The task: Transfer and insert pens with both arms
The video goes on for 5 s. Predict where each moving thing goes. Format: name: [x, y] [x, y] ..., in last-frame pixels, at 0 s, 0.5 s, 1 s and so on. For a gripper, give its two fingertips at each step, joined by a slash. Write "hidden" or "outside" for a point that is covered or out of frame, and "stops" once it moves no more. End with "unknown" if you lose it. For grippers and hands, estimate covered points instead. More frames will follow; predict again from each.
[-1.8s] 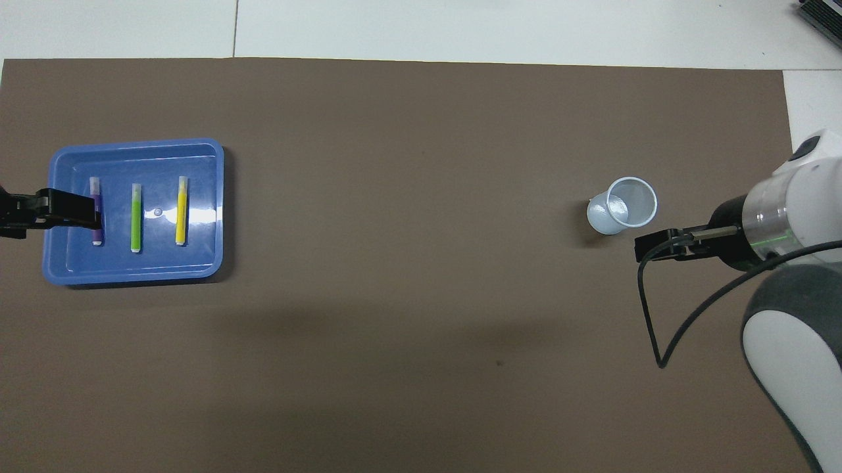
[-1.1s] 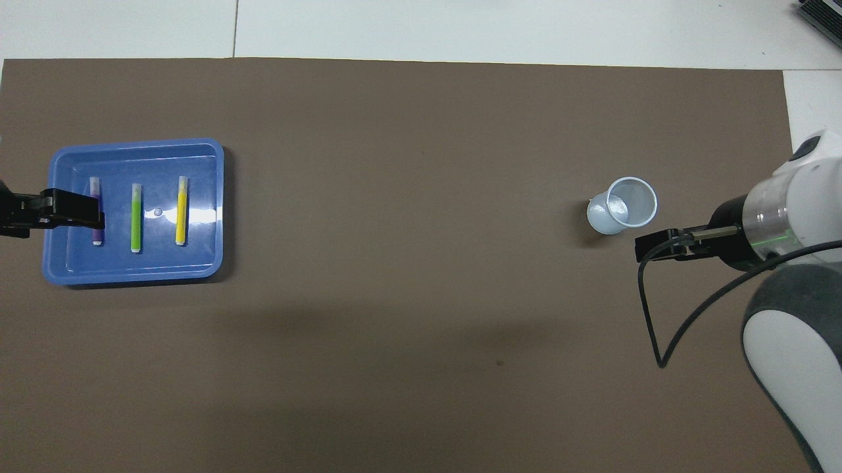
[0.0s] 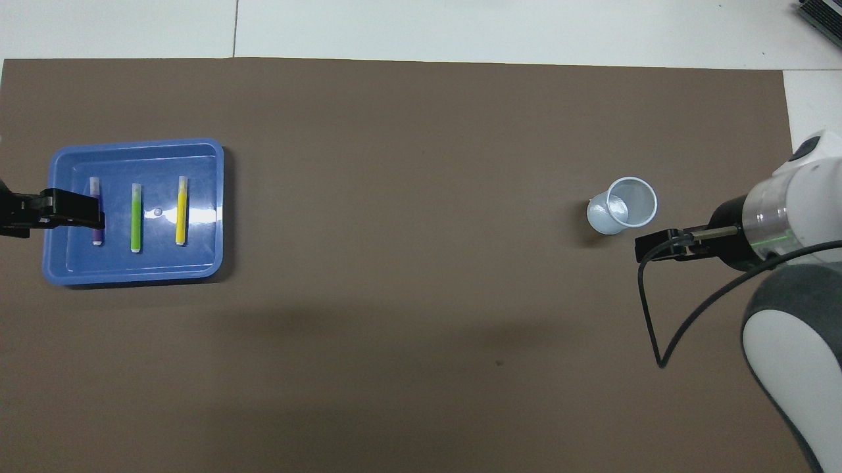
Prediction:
robot's left gripper: [97, 220]/[26, 228] [97, 220]/[26, 228] [97, 220]/[26, 228] [91, 219]/[19, 229] [91, 219]/[18, 228] [98, 235]/[27, 243] [124, 239]/[64, 246] [154, 211]/[101, 217] [169, 183]/[122, 189] [177, 185]/[134, 190] [189, 199]/[150, 203]
robot's right gripper: [706, 250]/[641, 254] [711, 255]/[647, 261] [718, 255]/[653, 261] [713, 263]/[649, 274] [723, 261]/[659, 278] [720, 266]/[656, 284] [708, 275]/[646, 289] [700, 276]/[639, 289] [697, 277]/[636, 289] [690, 278]/[630, 289] [670, 281]/[612, 285]

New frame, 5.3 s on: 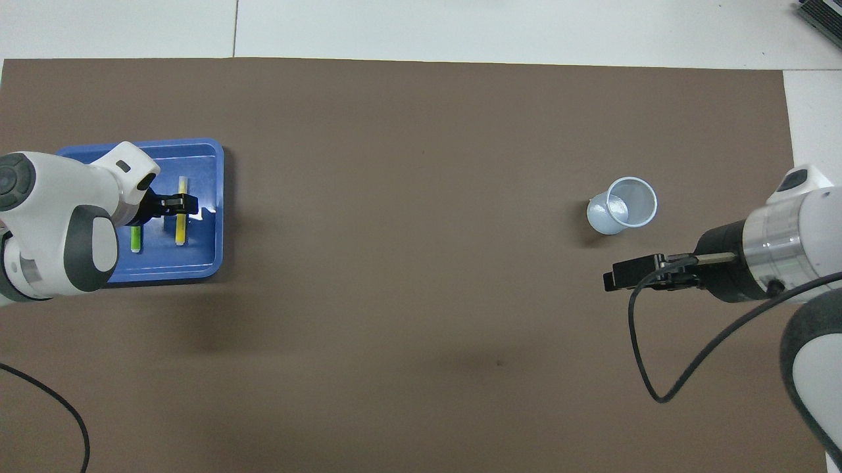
yellow pen: [182, 210] [182, 210] [182, 210] [184, 210] [186, 210] [186, 210] [173, 207] [156, 200] [233, 209] [301, 209] [336, 212]
robot's left gripper: [193, 207]/[159, 211] [192, 207]/[164, 210] [194, 206]/[168, 208] [200, 205]/[178, 207] [195, 201]/[178, 202] [191, 200]/[182, 201] [177, 199]/[168, 200] [163, 187]/[154, 190] [243, 197]/[235, 203] [317, 203]/[313, 213] [337, 203]/[336, 213]
robot's right gripper: [666, 283]/[609, 283] [636, 289]/[581, 277] [604, 293]/[551, 273] [575, 290]/[523, 266] [574, 290]/[522, 267] [574, 290]/[522, 267] [574, 290]/[522, 267] [566, 284]/[516, 257] [502, 268]/[459, 230] [441, 267]/[400, 228] [414, 272]/[369, 240]

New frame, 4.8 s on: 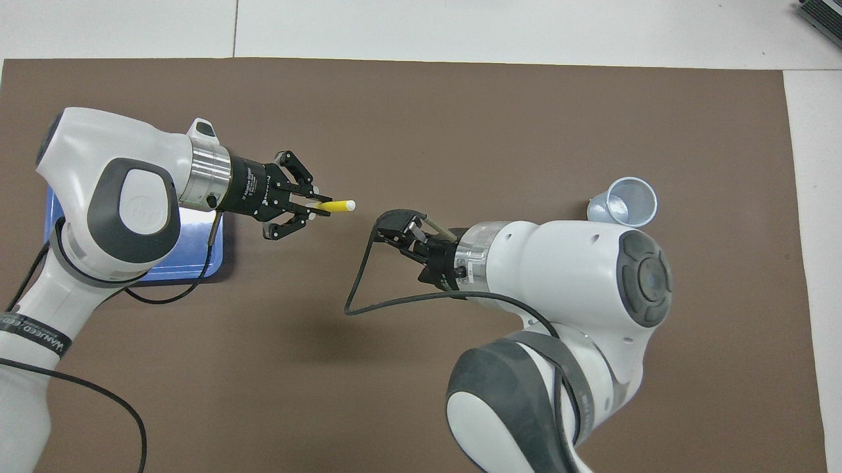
yellow pen: [321, 206] [356, 219] [388, 231] [398, 233] [399, 233] [399, 233] [399, 231] [400, 231] [426, 224] [496, 211] [600, 199]
robot's left gripper: [327, 200]/[326, 210] [359, 213]/[357, 223] [384, 222]/[382, 232] [395, 224]/[392, 234] [394, 223]/[392, 234] [394, 223]/[392, 233] [396, 223]/[393, 233] [396, 222]/[394, 233] [391, 198]/[381, 244] [372, 182]/[355, 235] [366, 190]/[339, 237]
robot's right gripper: [421, 272]/[379, 235] [423, 258]/[374, 237] [430, 240]/[383, 222] [424, 239]/[387, 227] [429, 234]/[397, 223] [424, 231]/[403, 224] [417, 228]/[407, 225] [417, 228]/[407, 225] [435, 220]/[425, 218] [500, 205]/[489, 204] [624, 188]/[613, 190]

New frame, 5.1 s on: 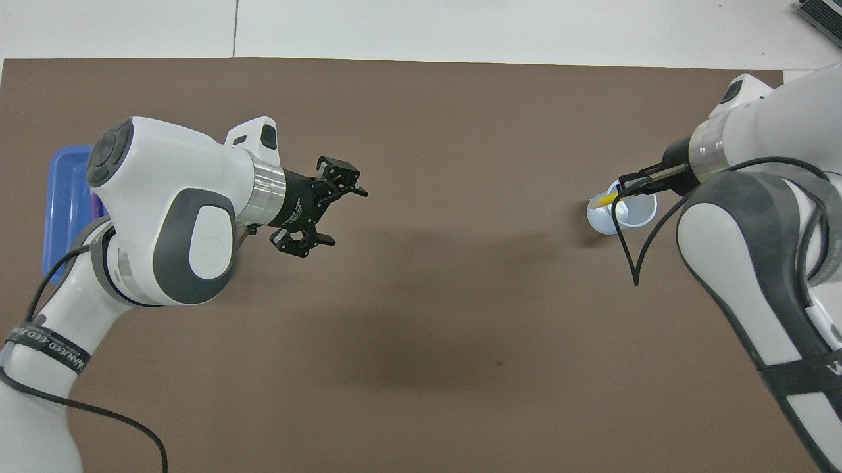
yellow pen: [617, 197] [655, 198] [655, 202] [642, 208] [638, 212] stops
robot's left gripper: [361, 193]/[331, 237] [309, 197]/[268, 225] [257, 192]/[212, 205] [197, 182]/[155, 188] [174, 171]/[131, 175] [150, 175]/[107, 175] [149, 195]/[108, 195] [151, 201]/[120, 200] [147, 203]/[131, 203] [146, 208]/[138, 208] [149, 196]/[140, 196]
robot's right gripper: [635, 188]/[625, 191] [676, 187]/[665, 191] [677, 190]/[666, 193] [664, 197]/[654, 200] [664, 201]/[649, 206] [694, 193]/[644, 207] [701, 198]/[648, 208] [663, 207]/[609, 211] [667, 222]/[614, 226] [694, 224]/[638, 230] [697, 224]/[641, 231]

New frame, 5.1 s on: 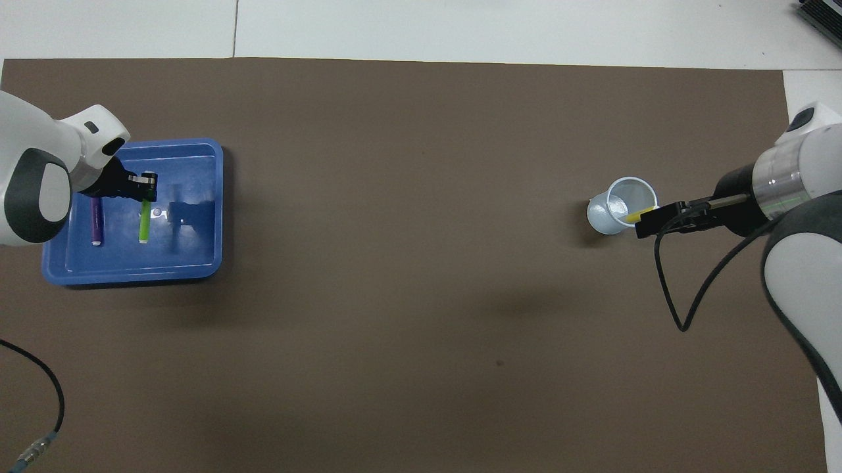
green pen: [146, 209] [177, 215] [230, 220] [298, 220] [361, 218] [397, 203] [424, 203] [438, 204] [445, 206] stops
robot's left gripper: [151, 195]/[143, 195] [183, 201]/[175, 202] [230, 206]/[223, 210] [290, 204]/[284, 211] [360, 208]/[357, 218] [389, 197]/[388, 207] [416, 195]/[417, 205] [431, 200]/[432, 210] [434, 201]/[435, 211] stops
robot's right gripper: [697, 224]/[641, 231] [690, 223]/[634, 230] [678, 222]/[624, 228] [671, 223]/[618, 227] [639, 225]/[589, 211] [561, 210]/[515, 186] [501, 203]/[455, 189] [489, 203]/[446, 194] [481, 200]/[451, 194] [472, 200]/[454, 196] [467, 199]/[458, 197]

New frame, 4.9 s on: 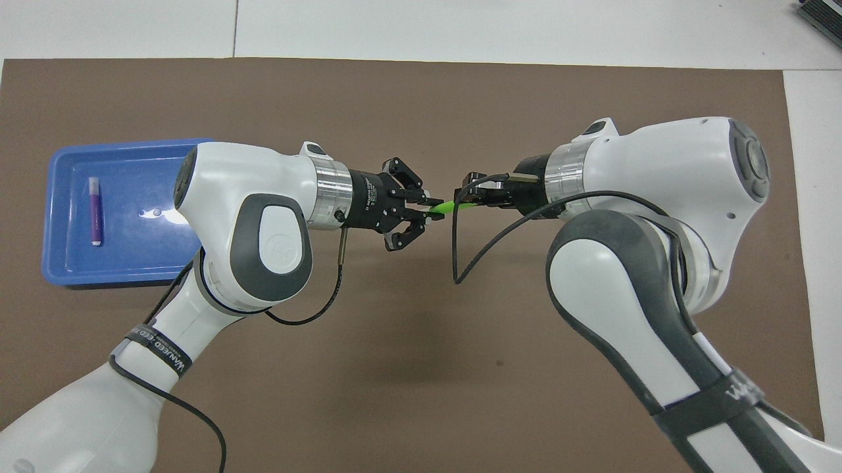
green pen: [450, 206] [454, 201] [510, 198] [590, 195] [644, 195] [645, 199] [637, 206] stops
robot's left gripper: [438, 203]/[439, 212] [440, 192]/[441, 226] [425, 182]/[424, 237] [418, 197]/[406, 251] [364, 206]/[335, 250] [302, 206]/[261, 235] [231, 196]/[184, 215] [157, 183]/[101, 194] [123, 189]/[71, 197] [108, 185]/[57, 190] [106, 189]/[57, 196]
robot's right gripper: [467, 199]/[458, 197] [473, 192]/[464, 190] [528, 186]/[518, 185] [610, 182]/[599, 183] [669, 181]/[659, 185] [656, 186]/[646, 189] [665, 186]/[632, 196] [699, 188]/[646, 202] [741, 205]/[679, 222] [746, 207]/[684, 223] [749, 207]/[686, 223]

